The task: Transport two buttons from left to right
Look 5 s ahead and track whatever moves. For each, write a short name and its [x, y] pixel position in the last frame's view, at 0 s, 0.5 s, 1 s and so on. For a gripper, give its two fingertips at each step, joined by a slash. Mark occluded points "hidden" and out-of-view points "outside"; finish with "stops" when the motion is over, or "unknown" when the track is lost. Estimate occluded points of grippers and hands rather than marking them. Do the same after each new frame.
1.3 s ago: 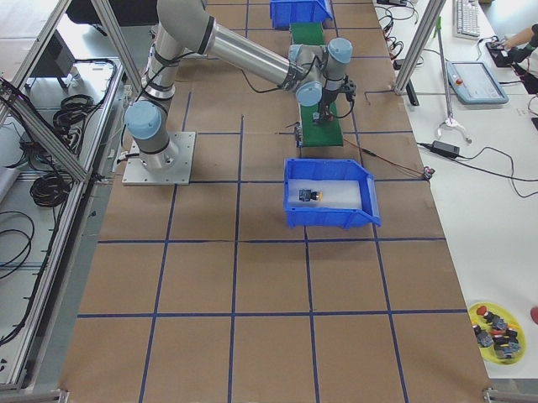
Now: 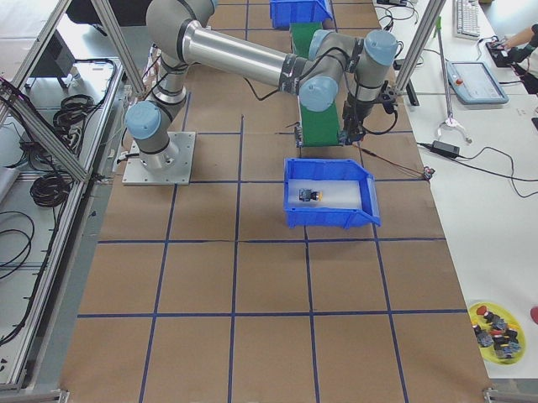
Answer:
red-capped black push button: [351, 137] [353, 165] [351, 183] [346, 191] [341, 198] stops
robot's right gripper: [345, 135]/[348, 145] [352, 166]/[355, 176] [344, 184]/[347, 194] [339, 193]/[342, 203] [337, 195]/[340, 205] [340, 187]/[345, 204] [346, 171]/[353, 193] [338, 129]/[346, 151] [303, 65]/[302, 83] [276, 49]/[274, 64] [275, 50]/[275, 66]

